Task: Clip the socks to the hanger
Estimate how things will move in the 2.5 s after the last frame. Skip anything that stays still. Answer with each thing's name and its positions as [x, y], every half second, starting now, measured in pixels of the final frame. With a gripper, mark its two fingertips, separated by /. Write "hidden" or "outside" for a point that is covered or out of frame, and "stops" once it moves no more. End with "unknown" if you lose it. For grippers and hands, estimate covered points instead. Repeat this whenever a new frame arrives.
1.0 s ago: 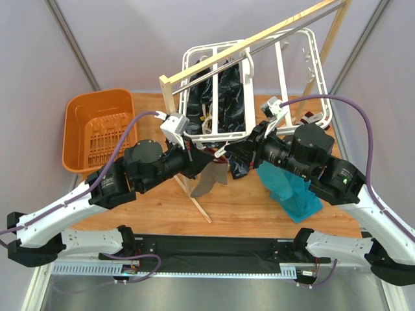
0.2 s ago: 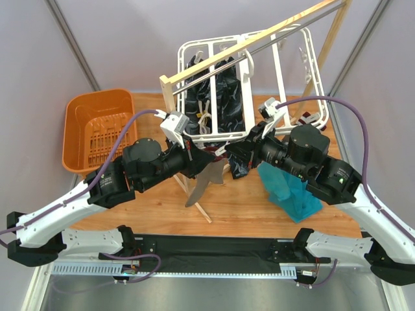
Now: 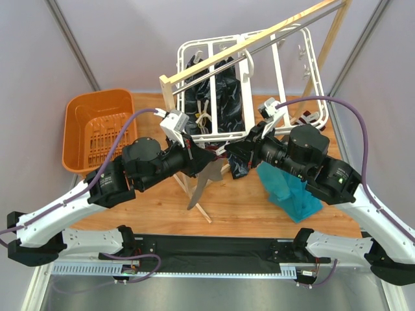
grey-brown sock with striped cuff: [208, 174] [213, 170] [230, 169] [234, 168] [233, 163] [230, 167]
robot's left gripper: [215, 154]/[215, 154] [218, 151]/[218, 151] [211, 149]/[226, 156] [190, 170]/[201, 182] [154, 190]/[168, 195] [179, 200]/[191, 206]
robot's right gripper: [227, 145]/[228, 145] [223, 154]/[230, 148] [229, 165]/[245, 151] [250, 189]/[265, 175] [244, 202]/[261, 197] [242, 192]/[254, 188]

